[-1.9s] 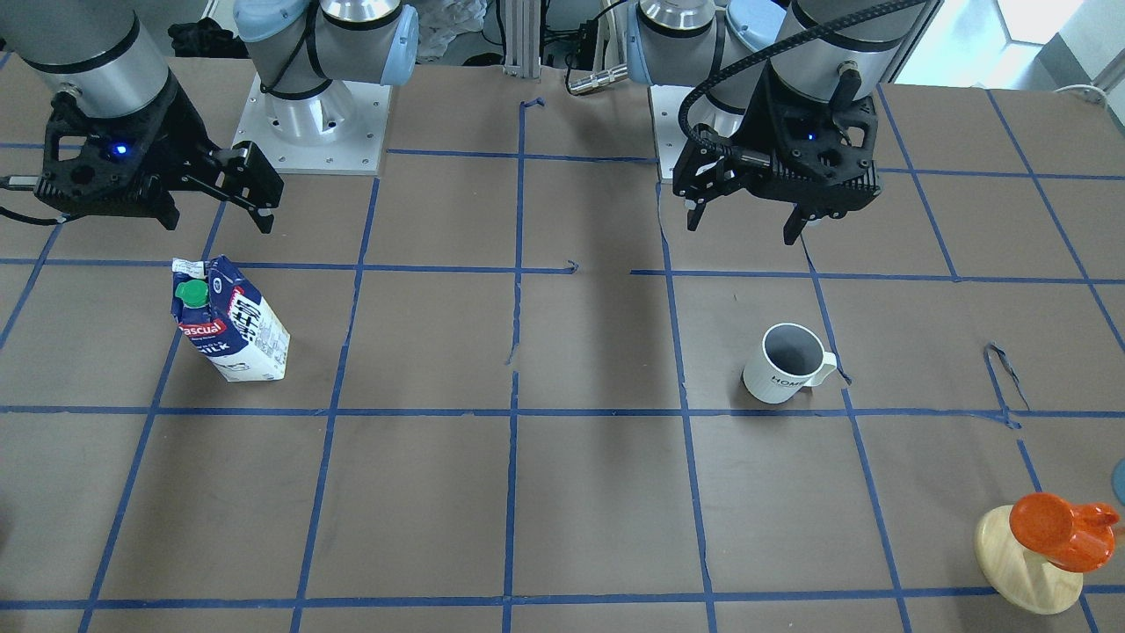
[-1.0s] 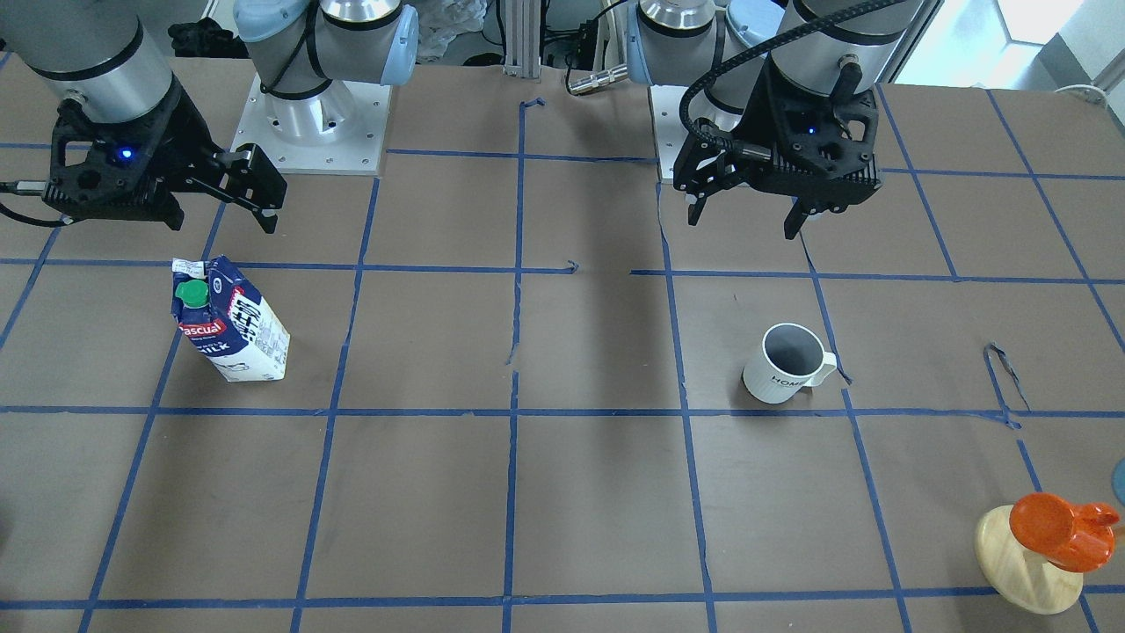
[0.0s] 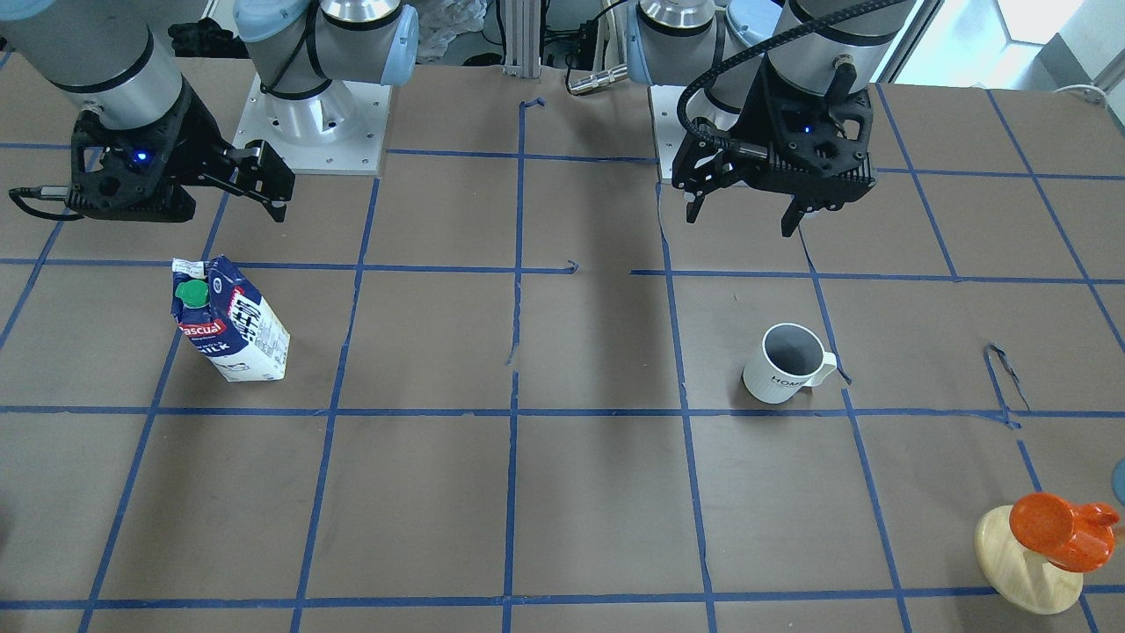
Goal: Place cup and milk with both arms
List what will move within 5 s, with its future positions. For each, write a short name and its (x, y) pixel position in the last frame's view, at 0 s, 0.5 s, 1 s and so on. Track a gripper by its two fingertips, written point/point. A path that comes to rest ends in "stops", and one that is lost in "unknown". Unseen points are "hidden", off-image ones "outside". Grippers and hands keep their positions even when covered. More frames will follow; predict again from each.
white mug: (786, 364) (786, 364) (786, 364) (786, 364) (786, 364) (786, 364) (780, 370) (762, 380) (668, 404) (613, 400) (559, 396)
robot's left gripper: (779, 231)/(694, 219) (779, 235)/(695, 223) (798, 274)/(723, 270) (784, 334)/(718, 329) (794, 347)/(735, 343) (764, 351)/(756, 350) (761, 355)/(758, 355) (724, 368)/(721, 369) (646, 394)/(643, 396) (552, 410)/(549, 411) (509, 396)/(506, 397)
robot's right gripper: (278, 215)/(195, 211) (278, 214)/(194, 211) (275, 227)/(190, 225) (272, 232)/(187, 230) (270, 241)/(185, 239) (268, 250)/(183, 248) stops

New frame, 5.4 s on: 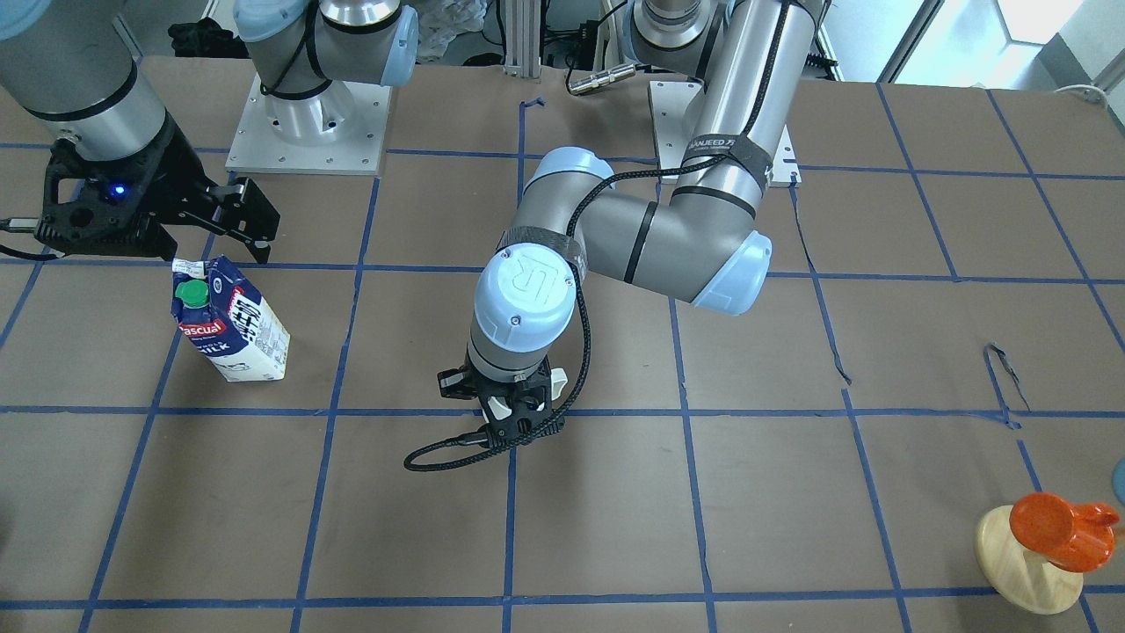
blue and white milk carton: (230, 322) (230, 322) (230, 322) (230, 322) (230, 322) (230, 322) (230, 322) (224, 325) (216, 328) (233, 350) (283, 396)
robot's left gripper: (491, 391)/(488, 392) (501, 380)/(463, 388) (561, 364)/(487, 374) (684, 287)/(604, 294) (738, 231)/(659, 230) (798, 253)/(714, 248) (813, 260)/(727, 256) stops
robot's right gripper: (262, 257)/(176, 253) (259, 256)/(173, 251) (263, 257)/(177, 253) (244, 268)/(161, 262) (203, 286)/(121, 281) (208, 292)/(128, 287) (226, 294)/(149, 292) (234, 293)/(163, 292) (217, 298)/(184, 298) (206, 307)/(177, 307) (264, 358)/(234, 359)

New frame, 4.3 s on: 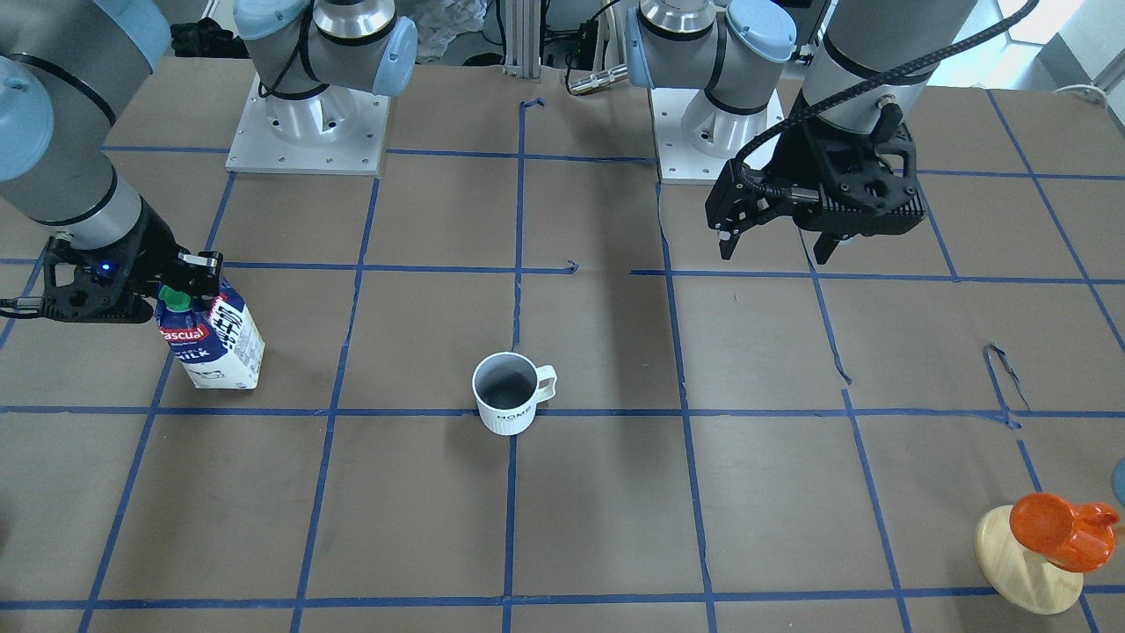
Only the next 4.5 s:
blue and white milk carton: (211, 331) (261, 377) (316, 408) (384, 400) (420, 396) (431, 394) stops
robot's right gripper: (207, 302)/(179, 302) (228, 331)/(198, 331) (330, 382)/(300, 382) (400, 375)/(371, 373) (431, 366)/(403, 364) (449, 363)/(411, 361) (439, 360)/(363, 356) (317, 320)/(232, 313) (252, 244)/(160, 226) (279, 221)/(190, 208)

